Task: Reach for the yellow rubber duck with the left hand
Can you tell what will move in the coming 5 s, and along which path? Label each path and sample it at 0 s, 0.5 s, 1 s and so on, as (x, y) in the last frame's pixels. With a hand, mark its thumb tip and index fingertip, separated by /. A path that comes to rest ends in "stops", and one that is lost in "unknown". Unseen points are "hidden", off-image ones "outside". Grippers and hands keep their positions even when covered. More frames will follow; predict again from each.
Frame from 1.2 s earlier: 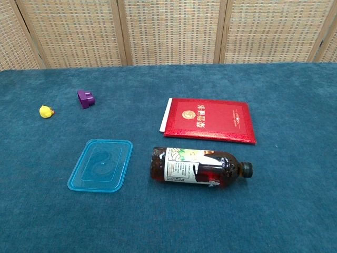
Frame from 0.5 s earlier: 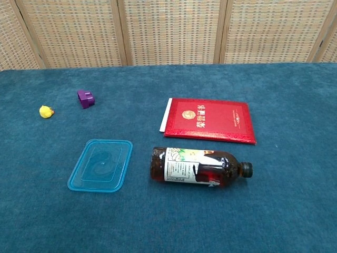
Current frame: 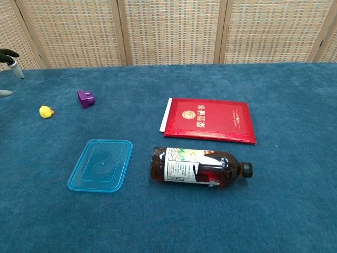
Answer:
yellow rubber duck: (46, 112) (46, 112) (46, 112) (46, 111) (55, 106) (92, 100) (111, 120) (115, 127) (115, 130) stops
robot hand: (12, 93)/(23, 78) (30, 105)/(37, 95) (39, 112)/(45, 104) (43, 115)/(49, 106) (52, 110)/(57, 102) (87, 104)/(95, 94) (106, 124)/(113, 114) (107, 132)/(118, 117) (90, 121)/(104, 90) (66, 102)/(82, 53) outside

